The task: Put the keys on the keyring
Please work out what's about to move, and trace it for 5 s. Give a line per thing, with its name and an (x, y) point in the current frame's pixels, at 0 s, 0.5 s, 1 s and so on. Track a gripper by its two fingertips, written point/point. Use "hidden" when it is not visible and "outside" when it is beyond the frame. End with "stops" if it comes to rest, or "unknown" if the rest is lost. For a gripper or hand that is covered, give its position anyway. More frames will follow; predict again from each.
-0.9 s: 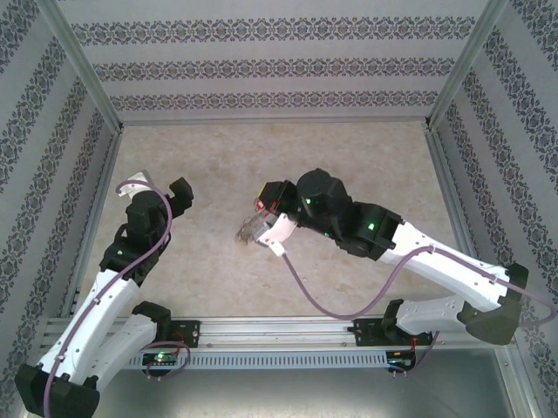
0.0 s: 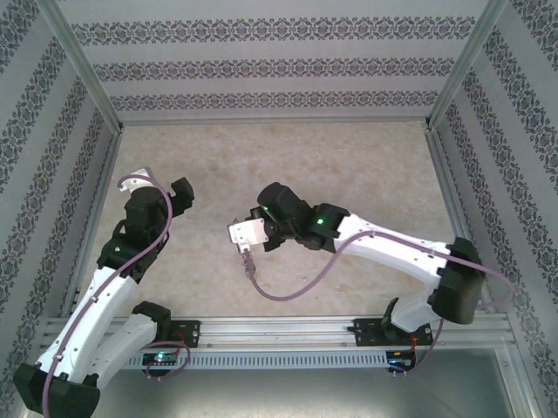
metal keyring with tagged keys: (249, 248) (208, 234) (220, 249) (232, 256) (245, 244) stops
robot's left gripper: (149, 195)/(181, 182) (138, 200)/(171, 185) (140, 204)/(172, 189) (147, 204)/(178, 189) (158, 205)/(189, 193) (153, 203)/(186, 193) (154, 194)/(189, 193) (174, 198)/(204, 205) (162, 199)/(192, 199) stops
robot's right gripper: (247, 228)/(247, 227) (218, 219)/(218, 218) (229, 229)/(229, 228) (251, 221)/(251, 220) (272, 216)/(272, 215) (287, 219)/(284, 191) (341, 177)/(372, 159) (362, 206)/(394, 204) (361, 194)/(391, 194) (365, 188)/(395, 190) (365, 189)/(395, 191)

